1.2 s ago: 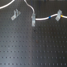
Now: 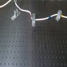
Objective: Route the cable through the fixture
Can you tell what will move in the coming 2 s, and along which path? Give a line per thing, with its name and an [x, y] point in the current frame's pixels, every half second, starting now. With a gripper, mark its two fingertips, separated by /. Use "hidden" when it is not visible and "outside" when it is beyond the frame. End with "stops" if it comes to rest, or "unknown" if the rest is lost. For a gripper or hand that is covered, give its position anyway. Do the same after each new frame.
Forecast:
robot gripper: [15, 2]/[16, 2] [15, 6]/[17, 6] [14, 8]/[16, 7] [14, 8]/[16, 8] [15, 9]/[16, 8]

